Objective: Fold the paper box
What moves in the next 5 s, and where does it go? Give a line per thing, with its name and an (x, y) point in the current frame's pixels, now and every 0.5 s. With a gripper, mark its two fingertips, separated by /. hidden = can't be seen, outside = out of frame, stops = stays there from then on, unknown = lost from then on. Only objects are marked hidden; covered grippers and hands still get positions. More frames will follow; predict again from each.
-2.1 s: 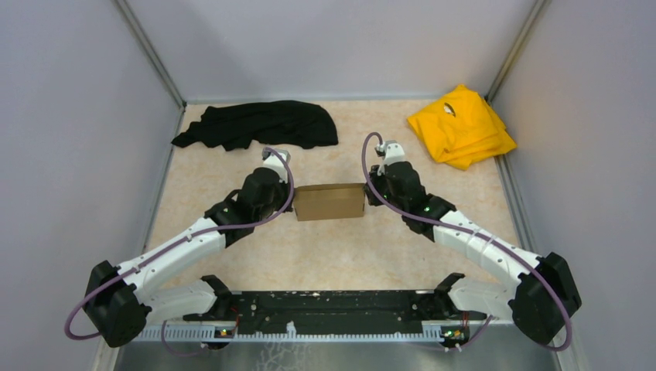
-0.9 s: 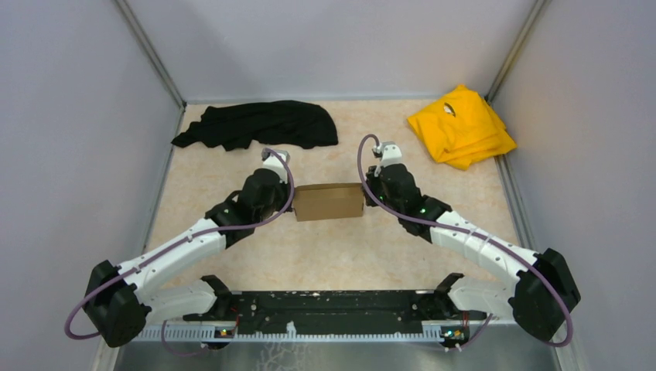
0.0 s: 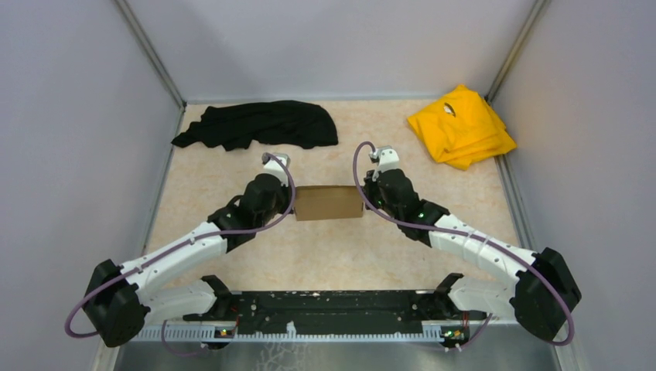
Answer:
robot's left gripper: (295, 193)/(296, 194) (294, 195)/(296, 195) (294, 195)/(295, 196) (291, 196)/(293, 197) (290, 196)/(297, 198) (285, 198)/(295, 200) stops

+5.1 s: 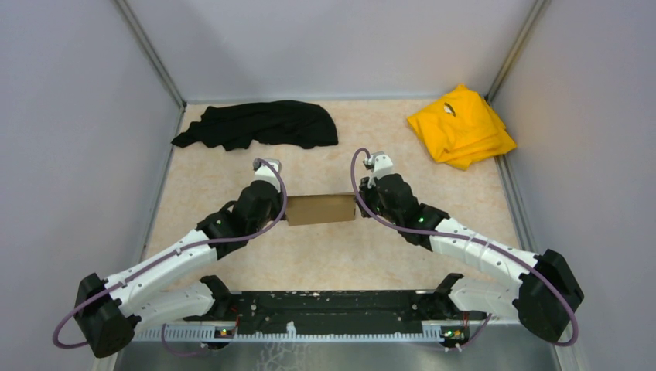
robot's left gripper: (282, 198)/(286, 199) (282, 199)/(285, 200) (282, 200)/(284, 200) (282, 200)/(285, 200) (281, 200)/(286, 201) (279, 197)/(284, 198) (288, 195)/(291, 195) (294, 200)/(297, 200) (298, 208)/(300, 208) (301, 212)/(303, 213) (303, 215)/(305, 215)

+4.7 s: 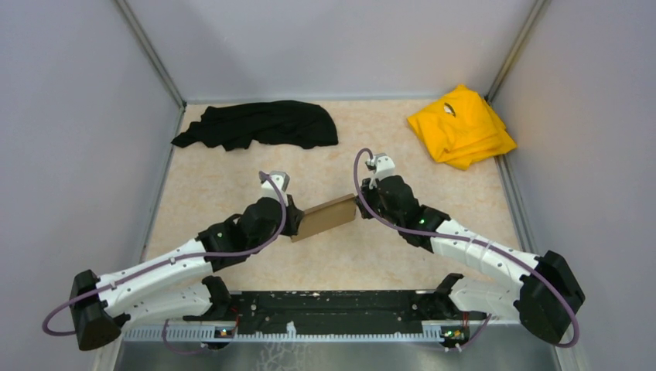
brown cardboard box: (322, 218) (324, 219) (330, 226) (335, 236) (335, 236) (335, 236) (333, 231) (330, 224) (328, 217) (326, 218) (324, 224)
robot's left gripper: (302, 213)/(304, 214) (304, 214)/(306, 214) (303, 225)/(305, 225) (299, 224)/(302, 224) (279, 211)/(295, 211) (300, 207)/(313, 207) (307, 214)/(318, 214) (318, 204)/(326, 204) (318, 198)/(325, 199) (318, 203)/(326, 204) (312, 207)/(324, 208)
robot's right gripper: (355, 198)/(355, 198) (356, 199)/(356, 199) (358, 207)/(359, 206) (359, 214)/(361, 213) (365, 248)/(372, 246) (360, 255)/(370, 250) (349, 254)/(358, 248) (333, 248)/(341, 243) (325, 238)/(335, 235) (325, 248)/(334, 245) (316, 254)/(328, 251)

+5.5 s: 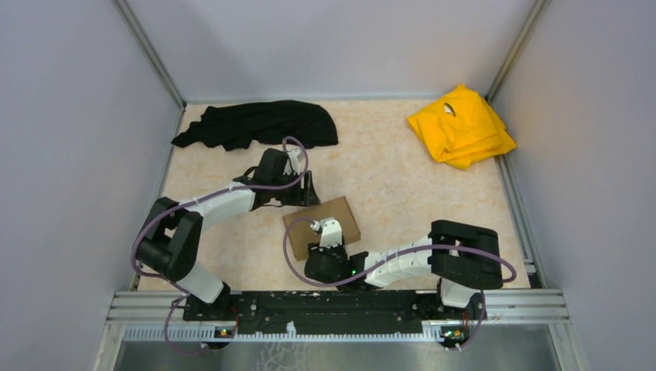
brown cardboard box: (322, 229) (322, 229) (322, 228) (322, 227) (322, 225) (324, 225) (324, 224) (324, 222) (327, 213) stops
robot's left gripper: (304, 201)/(319, 202) (303, 201)/(310, 200) (306, 201)/(311, 201) (313, 202)/(318, 202) (316, 201)/(322, 201) (310, 197)/(319, 196) (318, 193)/(327, 193) (332, 195)/(338, 195) (340, 191)/(346, 191) (329, 187)/(335, 187) (313, 186)/(319, 186)
robot's right gripper: (313, 260)/(328, 255) (310, 260)/(319, 256) (300, 262)/(309, 258) (296, 254)/(306, 252) (292, 251)/(304, 249) (318, 256)/(330, 254) (344, 252)/(355, 252) (349, 240)/(358, 240) (347, 233)/(356, 234) (346, 228)/(356, 230) (353, 212)/(364, 214)

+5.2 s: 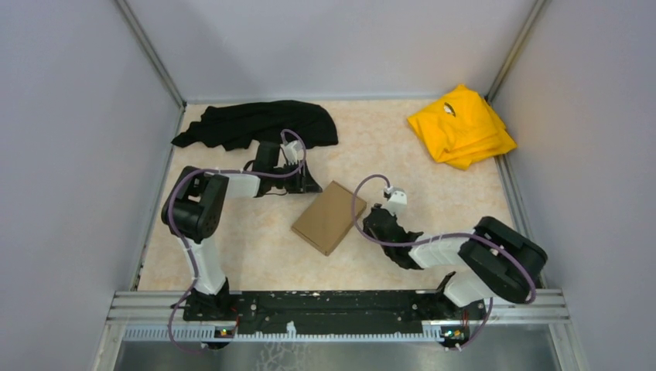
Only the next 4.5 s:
robot's left gripper: (314, 192)/(321, 192) (315, 194)/(321, 194) (314, 191)/(319, 191) (318, 194)/(324, 194) (319, 193)/(324, 192) (292, 183)/(308, 181) (277, 211)/(298, 204) (295, 229)/(315, 221) (298, 217)/(319, 208) (299, 198)/(320, 189)
robot's right gripper: (365, 220)/(366, 220) (371, 225)/(372, 225) (355, 217)/(355, 217) (379, 229)/(379, 229) (364, 217)/(364, 217) (373, 227)/(383, 228) (369, 200)/(394, 202) (348, 191)/(372, 190) (349, 209)/(372, 207) (348, 208)/(371, 206)

